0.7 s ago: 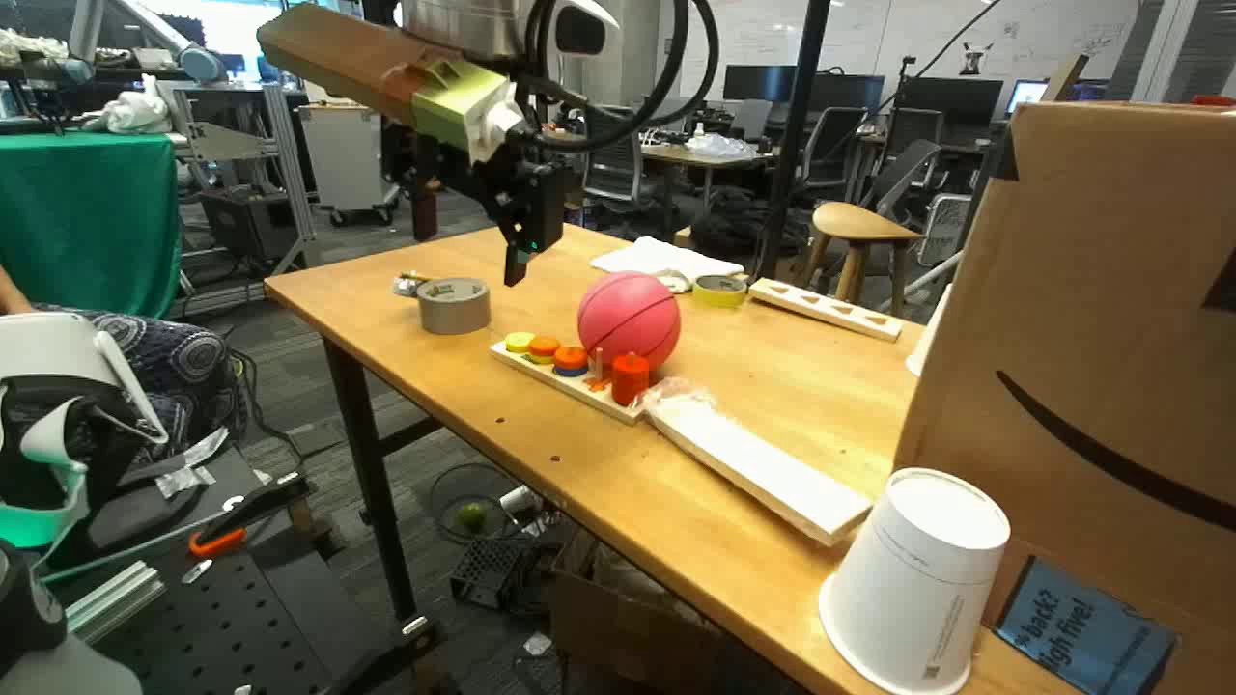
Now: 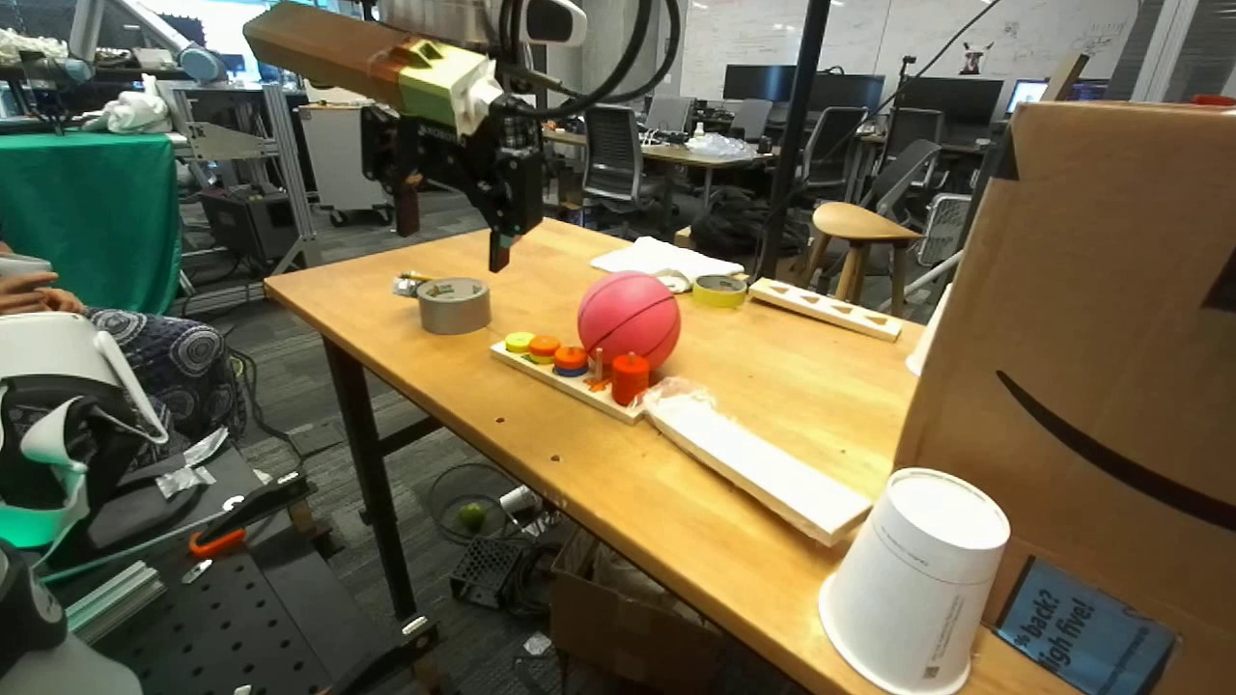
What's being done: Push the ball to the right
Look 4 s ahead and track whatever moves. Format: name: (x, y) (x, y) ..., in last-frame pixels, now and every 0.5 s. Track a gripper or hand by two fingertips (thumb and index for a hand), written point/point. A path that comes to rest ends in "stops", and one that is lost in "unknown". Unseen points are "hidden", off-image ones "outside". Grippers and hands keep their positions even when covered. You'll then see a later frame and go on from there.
pink-red mini basketball: (630, 322) (630, 322) (630, 322) (630, 322) (630, 322) (646, 325) (750, 351) (821, 374) (813, 376)
human hand on the right: (15, 255)/(56, 276) (84, 287)/(123, 296) (153, 318)/(190, 316) (165, 343)/(202, 344) outside outside (6, 186)/(37, 199) (4, 204)/(26, 215) (4, 218)/(23, 228)
gripper: (497, 268)/(412, 237) (449, 239)/(368, 221) (462, 221)/(389, 209) (482, 236)/(416, 225) (509, 275)/(447, 261) (556, 316)/(494, 297) (716, 231)/(635, 233) (709, 87)/(615, 114) (667, 109)/(575, 131)

